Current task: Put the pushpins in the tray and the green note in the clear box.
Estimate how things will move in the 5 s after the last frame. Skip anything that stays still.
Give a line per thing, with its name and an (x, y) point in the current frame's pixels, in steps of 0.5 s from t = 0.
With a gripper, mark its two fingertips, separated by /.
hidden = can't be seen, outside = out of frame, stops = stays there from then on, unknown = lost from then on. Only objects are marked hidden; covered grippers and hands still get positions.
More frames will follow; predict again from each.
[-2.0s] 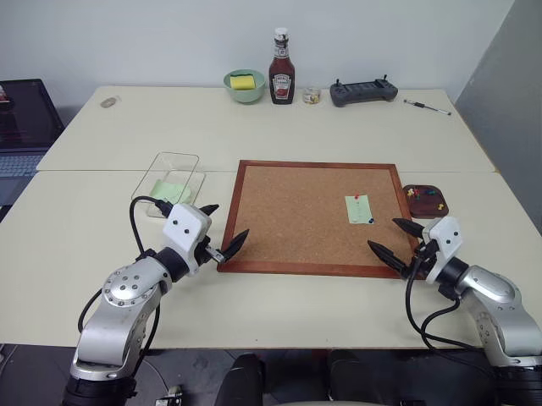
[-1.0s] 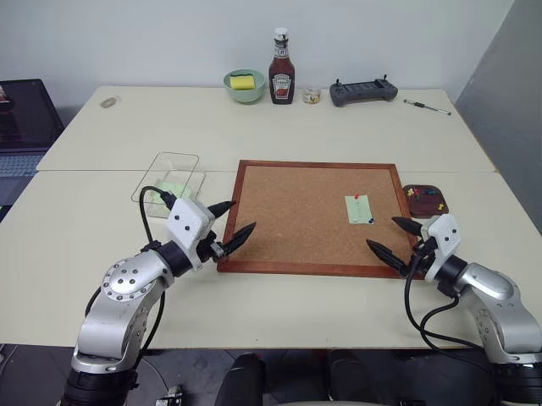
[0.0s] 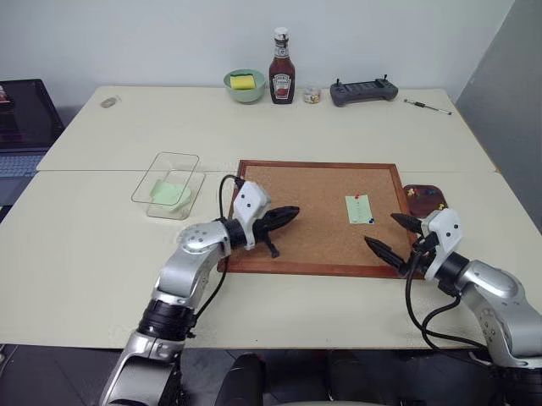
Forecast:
red pushpin: (357, 196) (357, 196) (358, 196) (358, 196) (358, 196) (354, 186) (372, 182) (414, 198) (415, 200) (417, 198) hidden
left gripper: (299, 208)/(299, 211) (305, 217)/(306, 220) (308, 217)/(308, 220) stops
right gripper: (390, 215)/(364, 237) (379, 200)/(354, 221) (367, 188)/(343, 205) (362, 189)/(346, 200) (357, 194)/(356, 196) (354, 184)/(352, 186) (372, 179)/(370, 182) (415, 196)/(412, 199) (419, 195)/(412, 202) (432, 206)/(405, 222) (395, 210)/(377, 224)

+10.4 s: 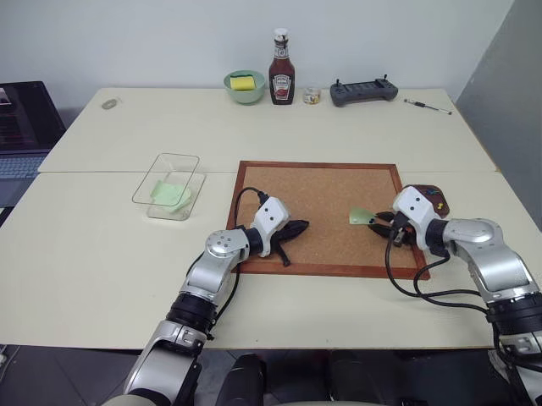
blue pushpin: (372, 221) hidden (372, 221) (372, 221) (372, 221) (385, 215) (407, 204) (416, 203) (415, 204) (414, 203) hidden
right gripper: (375, 214)/(368, 225) (368, 219)/(362, 230) (370, 215)/(364, 226) (370, 216)/(366, 223) (369, 218)/(367, 221) (383, 212)/(382, 215) (407, 202)/(405, 206) (417, 201)/(414, 204) (423, 197)/(410, 211) (429, 196)/(412, 219) (379, 212)/(364, 235)

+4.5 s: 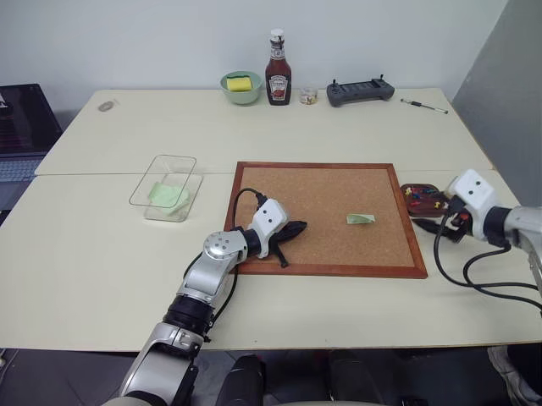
clear pushpin: (351, 220) (351, 220) (351, 220) (351, 220) (351, 219) (352, 208) (346, 207) (340, 209) (338, 208) stops
green note: (360, 219) (359, 217) (359, 210) (359, 212) (358, 216) (362, 204) (357, 204) (351, 205) (348, 202) (346, 199) (343, 203)
left gripper: (307, 222)/(307, 225) (307, 222)/(307, 225) (306, 222)/(307, 225) (306, 222)/(307, 225) (306, 222)/(307, 225) (305, 222)/(305, 224) (308, 195)/(318, 210) (322, 184)/(333, 203) (333, 184)/(341, 200) (344, 187)/(347, 197) (340, 194)/(342, 201)
right gripper: (429, 196)/(412, 219) (379, 212)/(364, 235) (356, 213)/(341, 235) (354, 215)/(347, 224) (352, 216)/(350, 220) (352, 206)/(350, 210) (346, 205)/(345, 209) (340, 207)/(339, 210) (339, 206)/(337, 209) stops

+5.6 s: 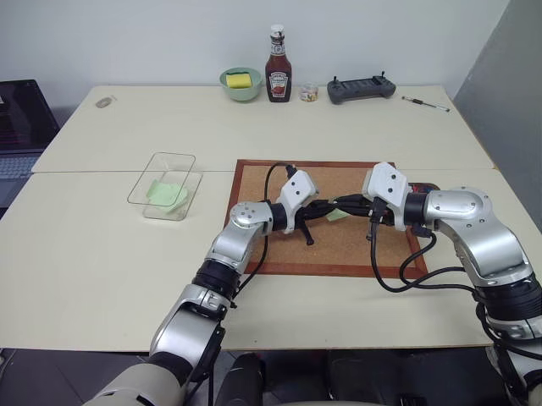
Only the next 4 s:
clear pushpin: (335, 202) (369, 201) (409, 200) hidden hidden hidden hidden hidden hidden
green note: (340, 209) (327, 201) (313, 192) (296, 176) (272, 153) (175, 157) (156, 175) (164, 191) (167, 192)
left gripper: (335, 203)/(336, 206) (324, 197)/(325, 199) (310, 190)/(312, 192) (293, 175)/(295, 176) (268, 151)/(271, 153) (172, 155)/(175, 157) (150, 165)/(155, 166) (149, 160)/(175, 169) (158, 153)/(198, 172)
right gripper: (335, 200)/(333, 203) (370, 198)/(368, 201) (410, 198)/(408, 201) (402, 184)/(392, 200) (370, 160)/(355, 191) (295, 168)/(285, 204) (270, 175)/(262, 211) (279, 168)/(268, 203) (294, 158)/(278, 191)

